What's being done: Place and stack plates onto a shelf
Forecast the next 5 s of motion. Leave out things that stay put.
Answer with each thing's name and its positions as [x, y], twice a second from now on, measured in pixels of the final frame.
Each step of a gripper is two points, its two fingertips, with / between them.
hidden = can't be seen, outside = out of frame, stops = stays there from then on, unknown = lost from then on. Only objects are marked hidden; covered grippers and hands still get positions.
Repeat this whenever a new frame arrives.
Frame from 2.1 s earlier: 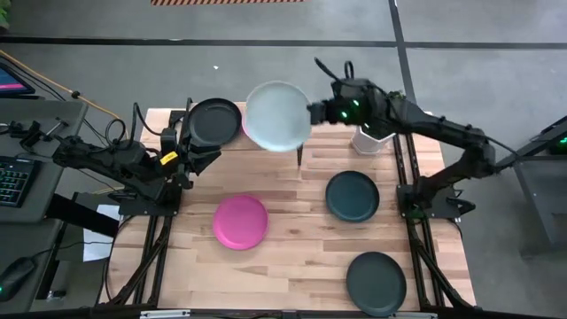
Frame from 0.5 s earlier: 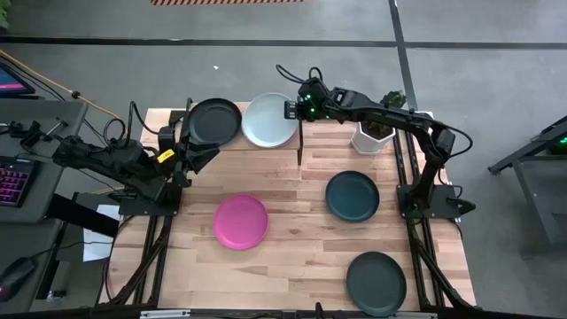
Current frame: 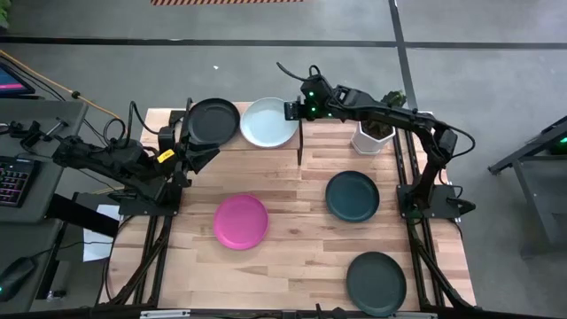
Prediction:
pink plate: [240, 222] [240, 222] [240, 222] [240, 222] [240, 222] [240, 222] [240, 222] [240, 222] [240, 224] [241, 212] [235, 168]
robot's left gripper: [219, 145]/[219, 150] [218, 142]/[218, 147] [217, 138]/[217, 142] [218, 140]/[219, 146] [218, 140]/[219, 145] [235, 187]/[237, 192] [213, 203]/[217, 207] [214, 209]/[219, 213] [215, 210]/[219, 213] [221, 211]/[221, 211] [211, 134]/[211, 134]
robot's right gripper: [290, 112]/[298, 111] [321, 121]/[329, 117] [333, 145]/[335, 141] [334, 156]/[333, 147] [334, 156]/[333, 147] [334, 156]/[333, 147] [332, 159]/[332, 151] stops

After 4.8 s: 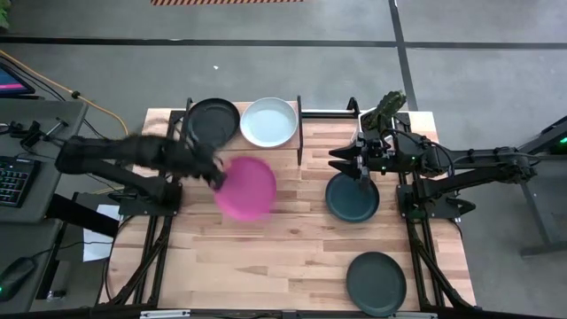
pink plate: [245, 188] [221, 137] [206, 112] [206, 121] [212, 125] stops
robot's left gripper: [220, 171]/[220, 171] [189, 115]/[189, 115] [175, 108]/[175, 108] [176, 115]/[177, 115] [177, 113]/[181, 114] [176, 111]/[181, 111] [177, 118]/[177, 118] [180, 119]/[180, 119] [182, 119]/[182, 119] [185, 116]/[185, 116] [186, 112]/[186, 112]

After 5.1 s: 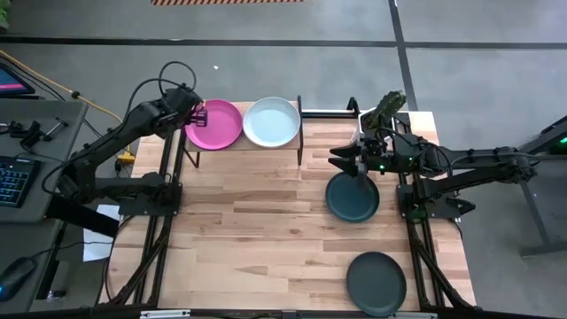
robot's left gripper: [183, 113]/[183, 113] [193, 114]/[193, 114] [203, 120]/[203, 120] [209, 123]/[209, 123] [200, 114]/[200, 114] [215, 122]/[215, 122] [214, 128]/[214, 128] [217, 137]/[217, 137] [226, 157]/[226, 157] stops
robot's right gripper: [329, 159]/[330, 152] [329, 159]/[330, 152] [329, 159]/[330, 151] [329, 159]/[330, 151] [329, 159]/[330, 152] [329, 157]/[331, 150] [329, 156]/[331, 149] [329, 154]/[331, 147] [329, 154]/[331, 147] [334, 192]/[339, 189] [376, 211]/[385, 209]

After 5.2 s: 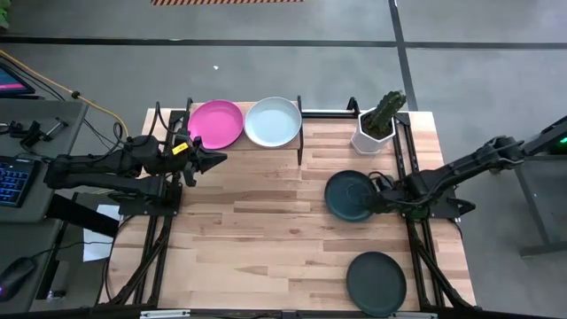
dark teal plate: [351, 196] [350, 197] [349, 197] [349, 198] [349, 198] [348, 198] [341, 204] [316, 200] [288, 161] [268, 118] [271, 118]
robot's left gripper: [227, 157]/[227, 157] [227, 156]/[227, 156] [227, 156]/[227, 156] [227, 156]/[227, 156] [227, 156]/[227, 156] [227, 156]/[227, 156] [227, 156]/[227, 156] [214, 140]/[214, 140] [209, 136]/[209, 136] stops
robot's right gripper: [367, 208]/[376, 208] [371, 205]/[378, 205] [371, 204]/[379, 204] [370, 203]/[377, 205] [371, 201]/[378, 203] [373, 200]/[374, 200] [369, 203]/[369, 203] [343, 195]/[343, 195] [317, 125]/[317, 125] [294, 113]/[294, 113] [303, 112]/[303, 112]

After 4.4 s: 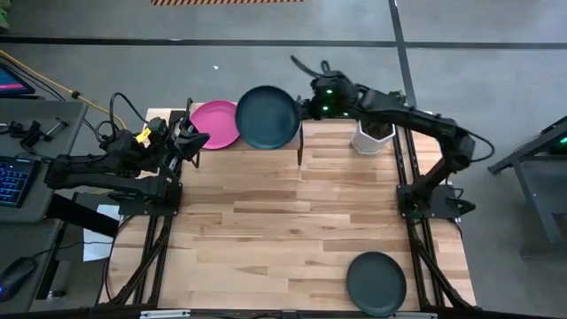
robot's left gripper: [209, 136]/[209, 136] [209, 137]/[209, 137] [212, 137]/[212, 137] [212, 138]/[212, 138] [212, 138]/[212, 138] [213, 138]/[213, 138] [215, 140]/[215, 140] [215, 140]/[215, 140] [215, 139]/[215, 139] [219, 141]/[219, 141] [220, 142]/[220, 142]
robot's right gripper: [295, 111]/[295, 111] [303, 113]/[303, 113] [299, 116]/[299, 116] [298, 117]/[300, 117] [318, 120]/[326, 118] [341, 153]/[349, 148] [327, 171]/[328, 166] [327, 171]/[328, 163] [327, 179]/[327, 172] [365, 245]/[367, 236] [384, 260]/[386, 250]

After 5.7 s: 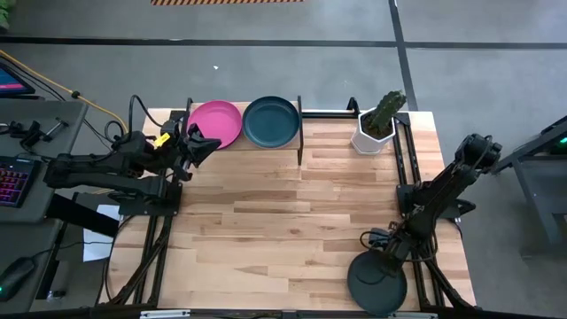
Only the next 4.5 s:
dark grey-green plate: [377, 283] [371, 291] [297, 218] [243, 140] [219, 111] [212, 116] [213, 121] stops
robot's left gripper: [221, 142]/[221, 142] [221, 140]/[221, 140] [207, 129]/[207, 129] [191, 120]/[191, 120] [191, 120]/[191, 120] [191, 120]/[191, 120] [191, 120]/[191, 120] [192, 120]/[192, 120] [201, 125]/[201, 125] [212, 132]/[212, 132]
robot's right gripper: [383, 261]/[385, 255] [380, 265]/[380, 265] [317, 216]/[317, 216] [266, 123]/[266, 123] [243, 110]/[243, 110] [239, 115]/[239, 115] [232, 118]/[237, 119] [244, 115]/[252, 115] [298, 148]/[303, 139] [312, 182]/[317, 175]

